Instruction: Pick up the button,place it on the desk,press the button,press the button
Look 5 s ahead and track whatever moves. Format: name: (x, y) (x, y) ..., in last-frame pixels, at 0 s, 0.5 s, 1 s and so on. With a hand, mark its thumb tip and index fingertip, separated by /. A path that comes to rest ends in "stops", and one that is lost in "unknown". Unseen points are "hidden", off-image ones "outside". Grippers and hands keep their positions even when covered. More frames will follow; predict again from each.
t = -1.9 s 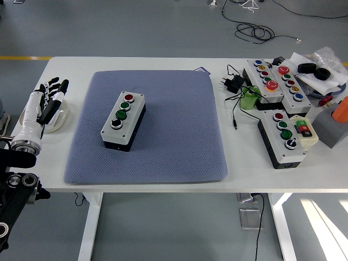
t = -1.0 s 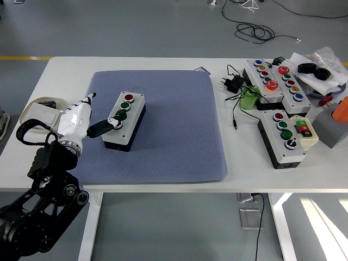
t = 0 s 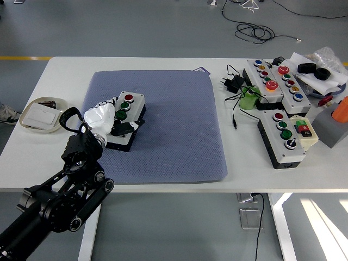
grey four-button control box: (123, 121) (123, 121) (120, 120) (121, 120) (122, 121) (117, 119) (135, 115) (154, 119) (160, 130) (158, 134) (157, 135)
white and black robot hand: (143, 121)/(117, 98) (143, 125)/(116, 100) (138, 126)/(109, 102) (138, 126)/(112, 102) (136, 126)/(113, 105) (128, 122)/(106, 103) (141, 121)/(129, 96) (156, 129)/(154, 99) (161, 141)/(163, 111) (159, 144)/(162, 115) (153, 148)/(164, 114)

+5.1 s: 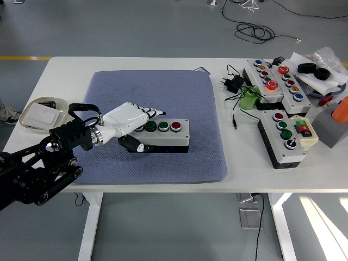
white and black robot hand: (152, 148)/(165, 113) (158, 127)/(172, 82) (168, 129)/(181, 102) (160, 134)/(166, 117) (158, 140)/(163, 125) (165, 134)/(172, 119) (176, 138)/(182, 122) (172, 140)/(176, 125) (164, 134)/(169, 116) (156, 81)/(152, 60) (113, 36)/(106, 20)

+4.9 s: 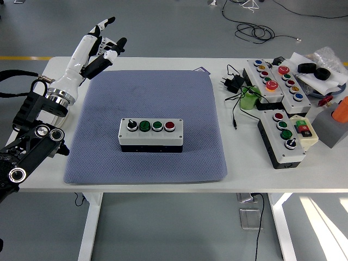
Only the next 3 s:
white and black robot hand: (125, 39)/(114, 18) (64, 23)/(72, 27) (72, 39)/(90, 48) (67, 44)/(85, 53) (64, 40)/(82, 48) (62, 41)/(81, 50) (64, 48)/(82, 58)

